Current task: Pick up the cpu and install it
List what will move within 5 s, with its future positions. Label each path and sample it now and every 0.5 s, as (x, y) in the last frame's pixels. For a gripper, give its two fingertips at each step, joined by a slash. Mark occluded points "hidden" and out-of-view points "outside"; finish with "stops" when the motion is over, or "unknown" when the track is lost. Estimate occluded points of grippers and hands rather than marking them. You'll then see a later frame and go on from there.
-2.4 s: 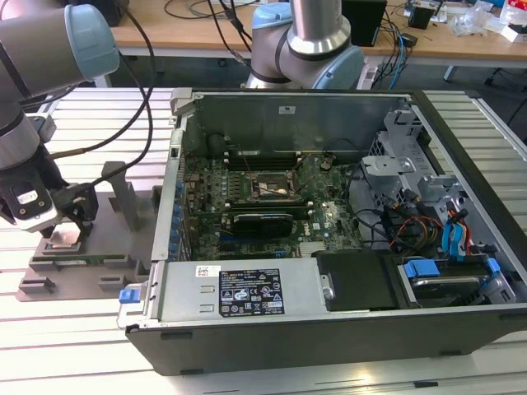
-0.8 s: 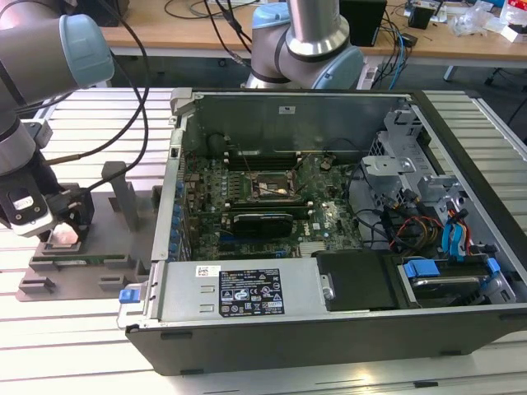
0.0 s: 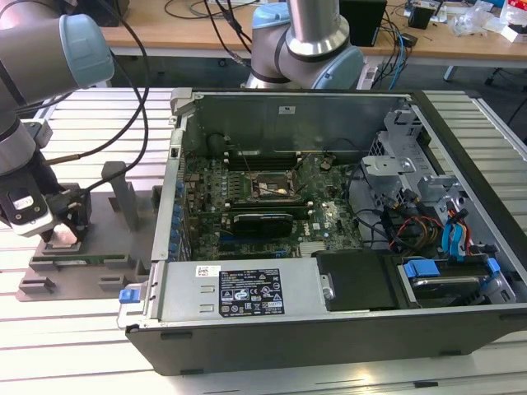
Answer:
silver CPU chip: (64, 236) (63, 235) (62, 233) (61, 232) (59, 229) (56, 226) (53, 222) (49, 217) (45, 213) (42, 209) (40, 205)
gripper: (84, 237)/(56, 238) (84, 237)/(56, 238) (84, 236)/(56, 238) (82, 233)/(54, 235) (80, 231)/(52, 233) (78, 228)/(49, 229) (75, 223)/(46, 225) (72, 218)/(42, 219) (69, 213)/(38, 215) (67, 209)/(36, 211) (64, 206)/(33, 208)

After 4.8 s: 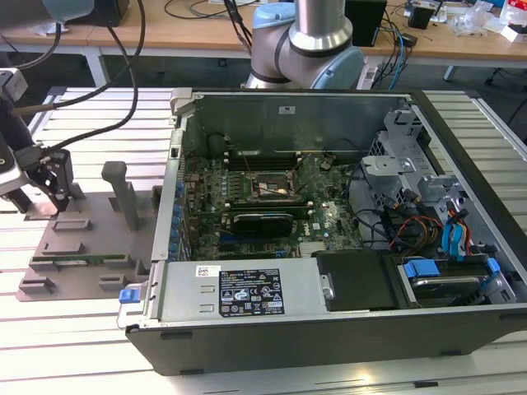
silver CPU chip: (41, 207) (37, 202) (33, 197) (30, 193) (26, 188) (22, 183) (19, 178) (15, 173) (10, 167) (6, 161) (2, 155)
gripper: (66, 208)/(34, 209) (62, 203)/(31, 204) (60, 200)/(28, 201) (57, 194)/(24, 196) (55, 191)/(22, 193) (52, 187)/(19, 189) (48, 181)/(14, 182) (44, 174)/(9, 176) (40, 168)/(4, 169) (37, 162)/outside (33, 156)/outside

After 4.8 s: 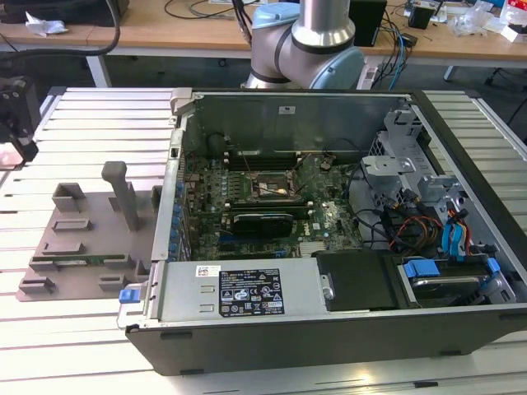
silver CPU chip: (3, 157) (1, 150) (0, 142) (0, 133) hidden hidden hidden hidden hidden hidden hidden
gripper: (34, 159)/outside (29, 150)/outside (25, 145)/outside (20, 137)/outside (17, 131)/outside (11, 122)/outside (7, 116)/outside (4, 110)/outside outside outside outside

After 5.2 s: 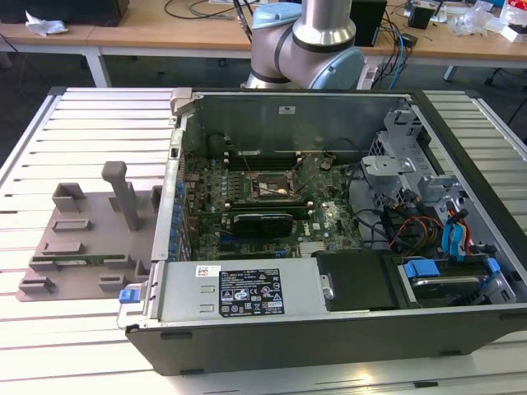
silver CPU chip: hidden hidden hidden hidden (24, 131) (35, 136) (51, 138) (66, 138) (78, 138) (87, 138) (94, 138)
gripper: outside (17, 100)/outside (36, 114)/outside (46, 125)/(6, 126) (57, 135)/(17, 137) (66, 140)/(27, 141) (82, 142)/(44, 143) (97, 142)/(60, 143) (105, 141)/(68, 143) (114, 141)/(77, 143) (122, 141)/(85, 143)

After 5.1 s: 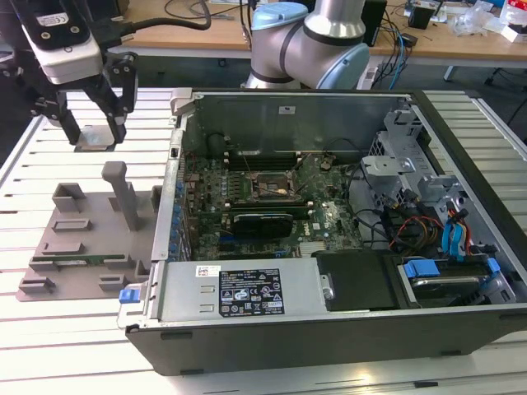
silver CPU chip: (95, 138) (105, 138) (118, 138) (133, 137) (143, 137) (153, 137) (165, 137) (173, 137) (199, 138) (217, 139) (224, 141)
gripper: (123, 141)/(86, 143) (132, 141)/(95, 143) (141, 141)/(105, 143) (156, 141)/(120, 143) (167, 141)/(130, 143) (177, 141)/(141, 143) (186, 142)/(150, 143) (197, 142)/(161, 143) (229, 143)/(194, 144) (238, 143)/(203, 144) (247, 143)/(213, 145)

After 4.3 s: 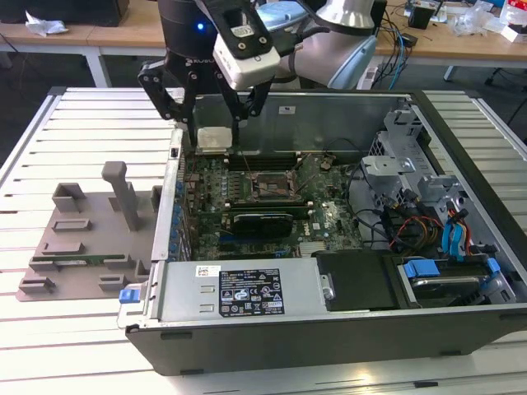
silver CPU chip: (214, 139) (221, 140) (228, 141) (235, 142) (242, 143) (251, 143) (259, 142) (268, 141) (275, 141) (283, 140) (291, 140)
gripper: (234, 143)/(199, 144) (242, 143)/(208, 145) (253, 143)/(218, 145) (257, 144)/(223, 146) (260, 146)/(226, 148) (269, 146)/(236, 147) (280, 144)/(247, 145) (285, 144)/(253, 145) (294, 143)/(262, 144) (300, 142)/(269, 144) (305, 142)/(274, 144)

